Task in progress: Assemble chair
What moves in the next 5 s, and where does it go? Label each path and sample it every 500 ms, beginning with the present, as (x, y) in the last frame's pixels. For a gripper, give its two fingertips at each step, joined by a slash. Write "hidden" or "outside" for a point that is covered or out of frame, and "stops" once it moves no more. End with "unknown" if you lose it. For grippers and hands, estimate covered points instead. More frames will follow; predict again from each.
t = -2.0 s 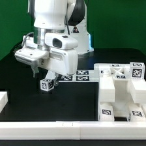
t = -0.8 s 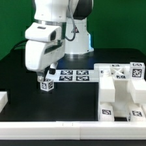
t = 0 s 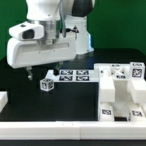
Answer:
white cube nut with tags: (47, 85) (47, 85) (47, 85) (47, 85) (47, 85) (47, 85) (47, 85) (47, 85) (47, 85) (47, 86) (53, 60)
gripper: (34, 79)/(54, 75) (33, 79)/(55, 77) (32, 78)/(52, 78) (30, 78)/(49, 78) (32, 78)/(49, 77) (34, 78)/(50, 79) (35, 78)/(50, 81) (39, 80)/(53, 83) (43, 83)/(57, 86) (47, 84)/(53, 85) (50, 63)/(58, 63)

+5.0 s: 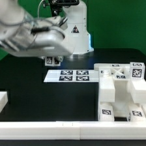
white cube nut with tags: (53, 60) (63, 57) (80, 49) (98, 49) (107, 53) (107, 59) (106, 63) (106, 66) (107, 68) stops
gripper: (50, 63)/(58, 63) (48, 65)/(56, 65) (76, 50)/(87, 50) (92, 52)/(104, 51) (99, 53)/(112, 52) (102, 61)/(114, 61) (100, 66)/(112, 65) (101, 69)/(113, 69) (101, 70)/(113, 70) (95, 70)/(120, 70) (90, 66)/(118, 65)

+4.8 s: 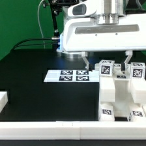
gripper: (93, 70)/(121, 70) (89, 64)/(118, 64) (94, 67)/(119, 68) (99, 67)/(111, 68) (99, 68)/(108, 70) (99, 68)/(104, 71) (95, 65)/(118, 69) (91, 67)/(120, 67) (99, 69)/(119, 68) (102, 69)/(114, 70) (104, 68)/(112, 71)

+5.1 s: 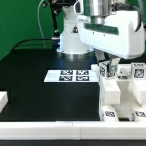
gripper: (104, 68)/(111, 71) (100, 67)/(115, 71) (95, 68)/(123, 70) (98, 74)/(125, 70) (103, 73)/(116, 72) (103, 73)/(114, 74) (106, 73)/(112, 75) (103, 73)/(115, 77) (93, 73)/(120, 73) (93, 74)/(118, 71) (99, 74)/(111, 73)

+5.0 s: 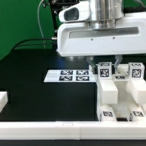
white cube nut with tags: (105, 70) (106, 70) (107, 71) stops
gripper: (99, 74)/(111, 73) (102, 73)/(111, 74) (104, 72)/(110, 74) (95, 70)/(120, 72) (95, 72)/(123, 71) (103, 72)/(116, 72) (102, 72)/(114, 74) (103, 72)/(111, 74) (106, 72)/(108, 75) (108, 72)/(106, 75) (108, 72)/(106, 76)

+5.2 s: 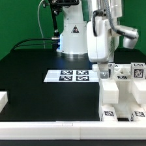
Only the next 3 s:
white cube nut with tags: (107, 71) (107, 71) (107, 71) (107, 71) (107, 70) (106, 68) (105, 68)
white chair assembly: (123, 93) (123, 93) (123, 93) (123, 93) (123, 92) (122, 91) (121, 91)
gripper: (109, 70)/(106, 76) (107, 62)/(116, 66) (99, 66)/(119, 68) (93, 73)/(121, 74) (100, 73)/(111, 74) (99, 71)/(110, 73) (95, 69)/(115, 73)

